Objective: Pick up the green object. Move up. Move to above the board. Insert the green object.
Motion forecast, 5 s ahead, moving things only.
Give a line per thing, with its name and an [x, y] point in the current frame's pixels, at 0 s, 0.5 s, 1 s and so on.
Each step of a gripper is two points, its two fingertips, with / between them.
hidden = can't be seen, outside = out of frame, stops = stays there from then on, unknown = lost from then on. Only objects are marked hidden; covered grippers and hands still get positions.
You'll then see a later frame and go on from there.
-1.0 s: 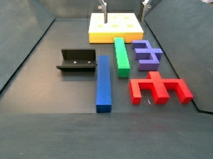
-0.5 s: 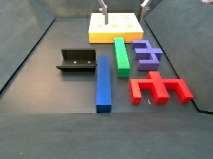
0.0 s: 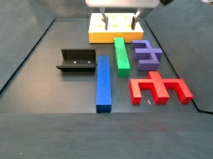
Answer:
green bar: [121, 56] [121, 56] [121, 56] [121, 56] [121, 56] [120, 56] [120, 56] [119, 56] [120, 56] [120, 42] hidden
gripper: [106, 29]/[131, 29] [106, 43]/[129, 43] [107, 51]/[128, 51] [108, 54]/[129, 54] [108, 52]/[129, 52] [113, 52]/[123, 52] [113, 52]/[123, 52] [113, 52]/[123, 52] [113, 51]/[123, 51] [113, 36]/[124, 36] outside

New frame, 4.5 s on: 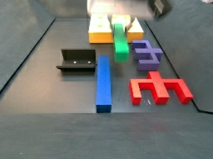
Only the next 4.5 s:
green bar: [120, 42] hidden hidden hidden hidden hidden hidden [121, 13] [122, 17] [123, 19]
gripper: [113, 36]/[124, 36] outside outside outside outside outside outside [114, 10]/[122, 9] [116, 14]/[124, 14] [118, 15]/[126, 15]

